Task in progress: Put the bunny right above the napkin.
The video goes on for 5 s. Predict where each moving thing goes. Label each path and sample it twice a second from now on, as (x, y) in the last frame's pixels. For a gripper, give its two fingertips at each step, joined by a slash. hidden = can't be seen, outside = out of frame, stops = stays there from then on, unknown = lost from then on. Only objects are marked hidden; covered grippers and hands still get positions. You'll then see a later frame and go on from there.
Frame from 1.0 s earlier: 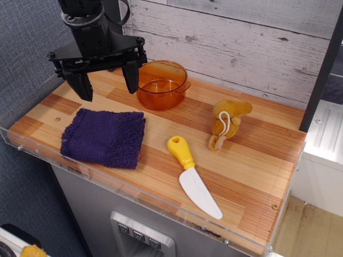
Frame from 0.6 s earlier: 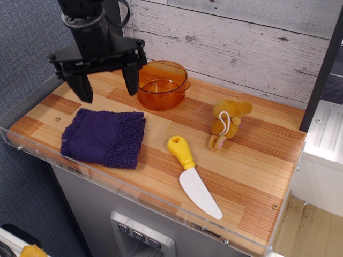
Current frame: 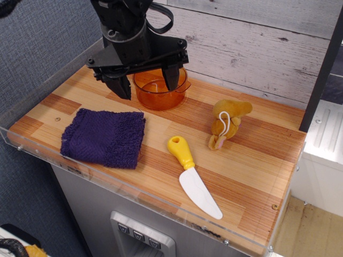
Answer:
tan plush bunny: (227, 121) (227, 121) (227, 121) (227, 121) (223, 121) (223, 120) (222, 119) (226, 117) (229, 115) (204, 118) (168, 109)
black two-finger gripper: (128, 100)/(172, 90) (150, 106)/(195, 102) (184, 112)/(229, 113) (191, 124)/(235, 125) (197, 131)/(237, 132) (203, 138)/(236, 138) (205, 136)/(226, 137) (214, 127)/(225, 128) (221, 122)/(230, 122) (207, 93)/(217, 93) (176, 81)/(184, 81)

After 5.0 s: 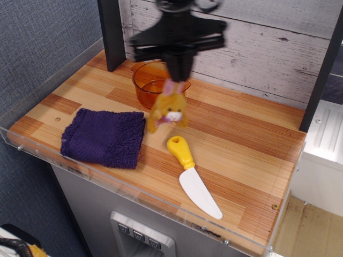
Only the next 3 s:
tan plush bunny: (168, 109) (127, 108) (87, 106) (89, 107) (91, 107) (117, 107) (132, 99)
black two-finger gripper: (176, 81)/(184, 81) (125, 80)/(133, 79) (77, 81)/(86, 79) (75, 85)/(87, 82) (73, 89)/(88, 85) (75, 70)/(109, 61) (82, 34)/(129, 24)

